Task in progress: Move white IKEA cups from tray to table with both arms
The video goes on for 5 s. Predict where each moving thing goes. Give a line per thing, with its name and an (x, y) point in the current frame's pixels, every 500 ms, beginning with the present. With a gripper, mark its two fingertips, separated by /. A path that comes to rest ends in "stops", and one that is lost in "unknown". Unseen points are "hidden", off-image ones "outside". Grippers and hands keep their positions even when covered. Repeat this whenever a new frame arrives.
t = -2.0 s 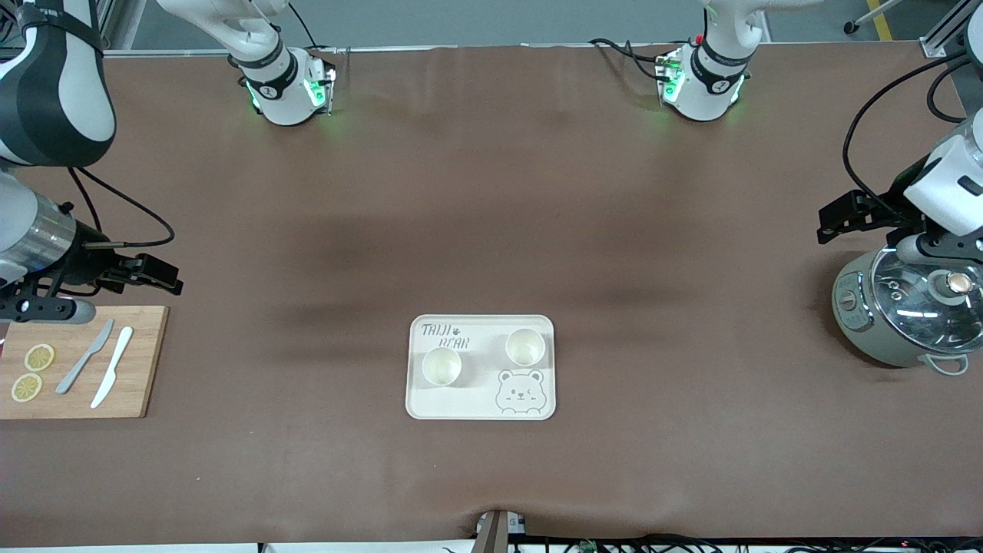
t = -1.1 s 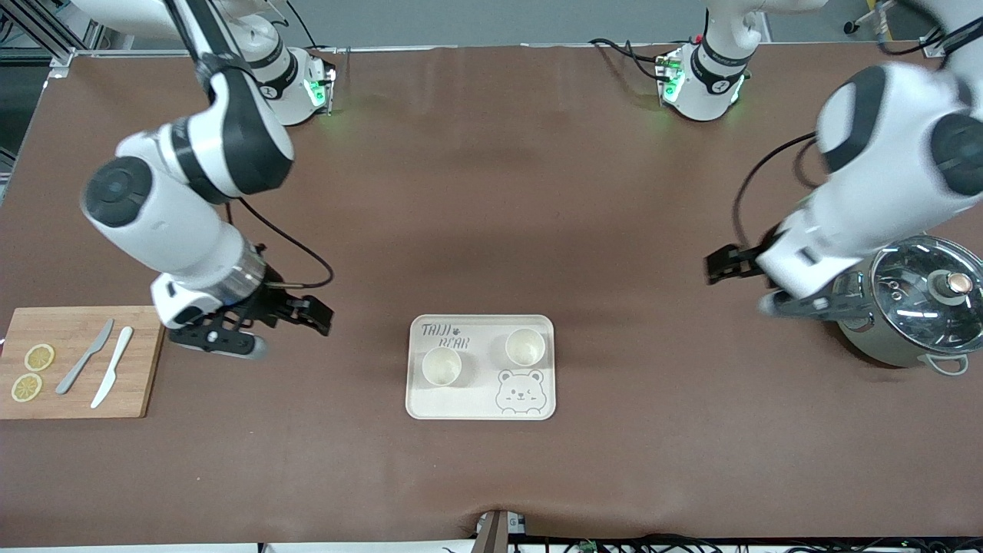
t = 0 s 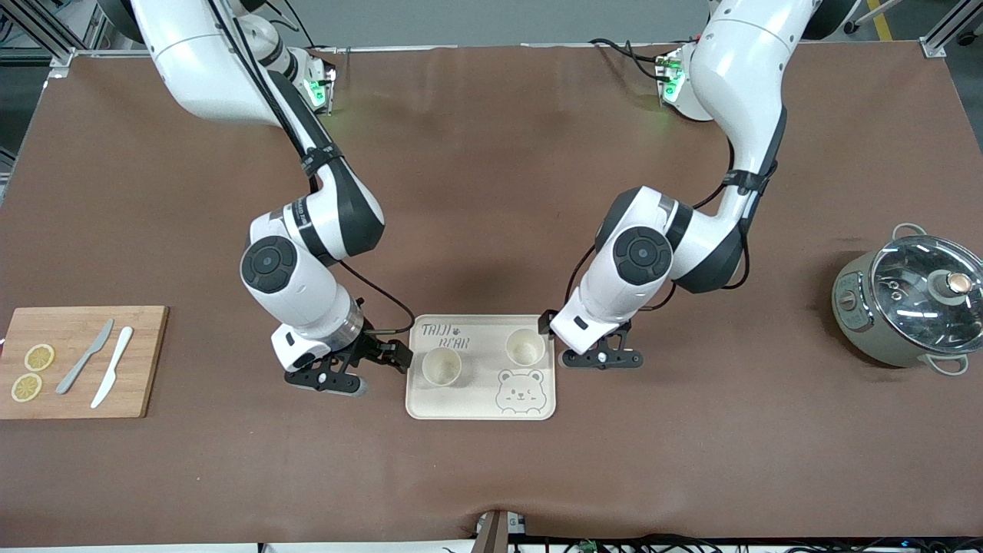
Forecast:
white cup: (441, 367) (441, 367) (441, 367) (441, 367) (441, 367) (441, 367) (431, 365) (411, 362) (390, 359) (353, 355) (308, 351)
white cup: (525, 347) (525, 347) (525, 347) (525, 347) (525, 347) (525, 347) (553, 340) (609, 326) (664, 312) (693, 311) (709, 316)
robot's left gripper: (550, 334)/(596, 335) (543, 355)/(589, 356) (523, 352)/(566, 353) (524, 352)/(567, 354) (520, 357)/(563, 358) (527, 363)/(545, 362) (540, 365)/(543, 365) (605, 360)/(608, 359) (683, 326)/(686, 326) (724, 308)/(727, 308) (746, 323)/(748, 323)
robot's right gripper: (359, 363)/(403, 368) (373, 362)/(416, 367) (394, 360)/(436, 362) (400, 361)/(441, 363) (404, 363)/(445, 364) (406, 363)/(443, 364) (422, 366)/(428, 366) (424, 367)/(425, 367) (403, 368)/(405, 368) (278, 352)/(280, 351) (215, 351)/(217, 350)

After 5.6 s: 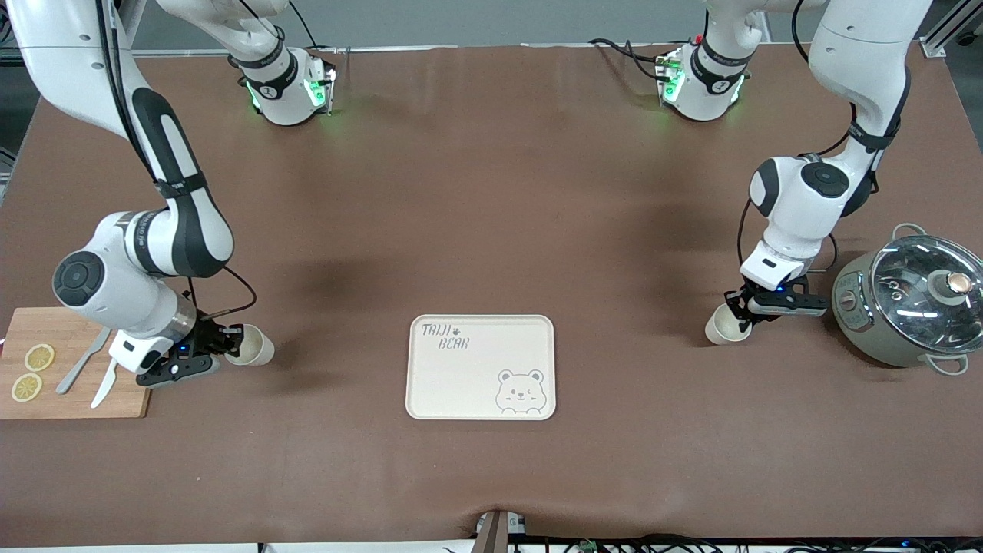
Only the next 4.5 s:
robot's left gripper: (743, 330)/(745, 330) (738, 332)/(743, 333) (727, 330)/(762, 333) (748, 309)/(796, 312) (778, 289)/(836, 292) (784, 254)/(847, 258) (807, 207)/(873, 214) stops
robot's right gripper: (234, 353)/(236, 353) (245, 361)/(247, 360) (248, 362)/(250, 362) (238, 366)/(256, 362) (183, 353)/(228, 340) (75, 281)/(129, 270) (38, 237)/(96, 231) (34, 223)/(96, 218) outside/(53, 203) outside/(23, 199)

